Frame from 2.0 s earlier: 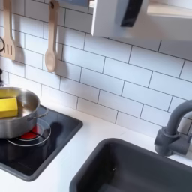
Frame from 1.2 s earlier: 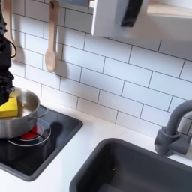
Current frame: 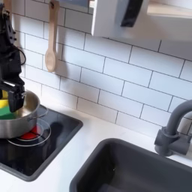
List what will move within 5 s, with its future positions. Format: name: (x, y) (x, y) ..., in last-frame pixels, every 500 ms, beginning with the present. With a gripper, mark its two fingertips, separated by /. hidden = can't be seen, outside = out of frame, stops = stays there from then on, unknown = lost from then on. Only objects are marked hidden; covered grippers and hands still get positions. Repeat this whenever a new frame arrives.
green block: (7, 115) (13, 116) (13, 116) (13, 116) (13, 116) hidden (13, 116) stops
gripper: (1, 97)/(18, 105) (0, 98)/(18, 105) (11, 93)/(31, 102) (21, 105)/(44, 115) (25, 122)/(51, 133) (26, 139)/(55, 152) (38, 157)/(67, 174) (57, 174)/outside (75, 184)/outside (88, 173)/outside (92, 169)/outside

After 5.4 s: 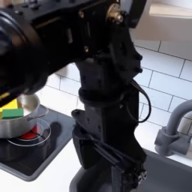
grey microwave door with black handle: (143, 19) (142, 17) (140, 15) (139, 13) (138, 12) (137, 11) (137, 10) (138, 12) (137, 11) (136, 9) (136, 8)
gripper: (98, 164)/(127, 188) (104, 157)/(132, 179) (97, 140)/(124, 159) (90, 126)/(116, 142) (85, 111)/(110, 125) (87, 105)/(111, 119) (86, 105)/(111, 118) (83, 110)/(109, 124) (86, 106)/(111, 120) (87, 96)/(112, 108) (89, 91)/(114, 101)

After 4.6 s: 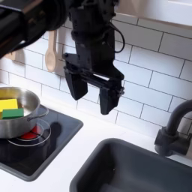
grey microwave door with black handle: (136, 8) (136, 7) (136, 6) (136, 5) (136, 5) (137, 4) (139, 4) (141, 4) stops
gripper: (88, 94)/(112, 106) (90, 90)/(114, 101) (93, 87)/(116, 97) (94, 86)/(118, 96) (95, 85)/(118, 95) (96, 84)/(120, 94) (93, 92)/(116, 102) (68, 100)/(92, 112) (36, 97)/(60, 108) (16, 91)/(39, 101) (5, 87)/(26, 97)

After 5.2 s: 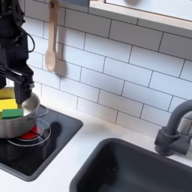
green block: (13, 116) (13, 116) (13, 116) (13, 116) (13, 116) (13, 116) (13, 116) (11, 116) (13, 110) (22, 104) (35, 114)
gripper: (5, 86)/(25, 96) (1, 88)/(19, 98) (6, 95)/(21, 105) (9, 100)/(21, 111) (8, 100)/(19, 112) (9, 107)/(19, 118) (11, 112)/(17, 120) (12, 114)/(18, 120) (13, 102)/(18, 108) (19, 88)/(27, 94) (36, 106)/(46, 113)

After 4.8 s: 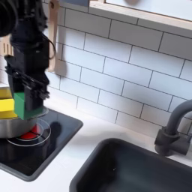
green block: (28, 105) (43, 127) (49, 148) (56, 159) (64, 149) (71, 143) (73, 141) stops
gripper: (29, 98)/(38, 104) (43, 123)/(55, 130) (46, 149)/(59, 155) (52, 153)/(65, 159) (61, 143)/(73, 148) (68, 136)/(79, 141) (64, 134)/(85, 143) (59, 121)/(80, 130) (35, 98)/(57, 107) (10, 84)/(32, 92) outside/(17, 97)

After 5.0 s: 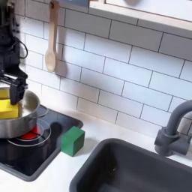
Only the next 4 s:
yellow block: (8, 108) (8, 108) (8, 108) (13, 111) (23, 115) (33, 120) (35, 120) (37, 121) (38, 122)
steel pot: (13, 112) (13, 112) (13, 112) (14, 113) (20, 118) (28, 123) (30, 124) (31, 125) (33, 126)
gripper: outside/(17, 97) outside/(16, 109) outside/(13, 115) (5, 116)/(24, 123) (15, 119)/(34, 127) (25, 124)/(44, 132) (28, 128)/(47, 137) (28, 124)/(48, 133) (30, 105)/(50, 114)

